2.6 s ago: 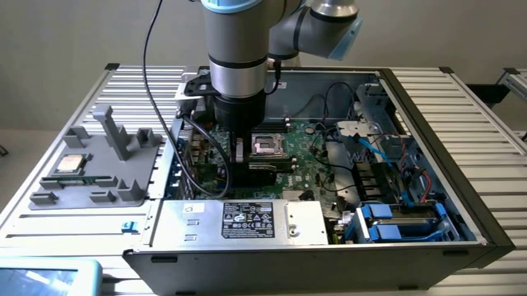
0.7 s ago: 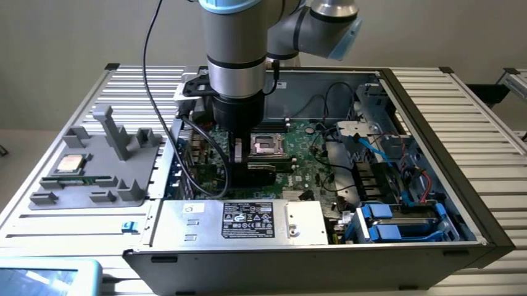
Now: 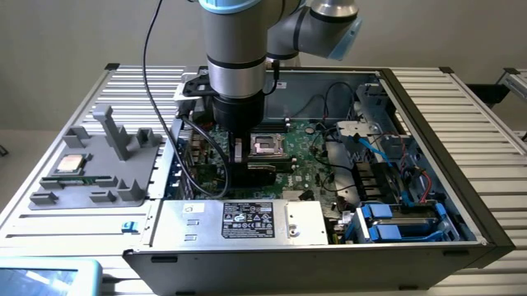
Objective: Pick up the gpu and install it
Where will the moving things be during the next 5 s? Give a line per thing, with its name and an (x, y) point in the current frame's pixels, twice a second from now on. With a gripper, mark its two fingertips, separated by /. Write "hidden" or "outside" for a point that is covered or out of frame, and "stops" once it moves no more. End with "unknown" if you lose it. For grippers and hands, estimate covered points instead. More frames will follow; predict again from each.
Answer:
robot gripper: (239, 174)/(239, 170) (239, 176)/(239, 169) (239, 177)/(240, 167) (238, 176)/(240, 166) (238, 176)/(240, 165) (238, 175)/(240, 164) (238, 171)/(239, 161) (237, 168)/(239, 158) (237, 166)/(239, 156) stops

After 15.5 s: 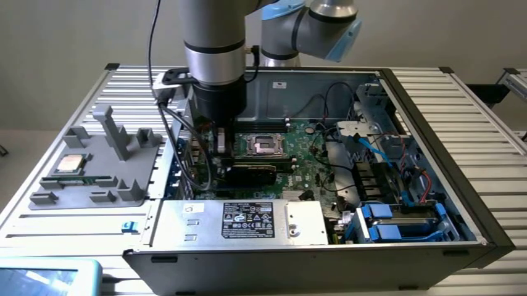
robot gripper: (222, 165)/(224, 161) (220, 165)/(222, 161) (219, 165)/(221, 161) (219, 166)/(220, 162) (218, 167)/(220, 163) (218, 168)/(219, 164) (220, 168)/(221, 164) (226, 167)/(227, 163) (233, 165)/(233, 161) (239, 164)/(239, 160) (247, 164)/(246, 160)

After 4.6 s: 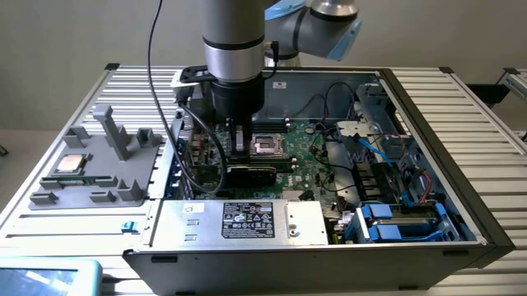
robot gripper: (240, 164)/(240, 160) (248, 164)/(248, 160) (256, 164)/(255, 160) (263, 164)/(263, 160) (263, 167)/(263, 163) (263, 169)/(263, 165) (263, 170)/(263, 166) (263, 169)/(263, 165) (263, 164)/(263, 160) (263, 158)/(263, 154) (263, 154)/(263, 150)

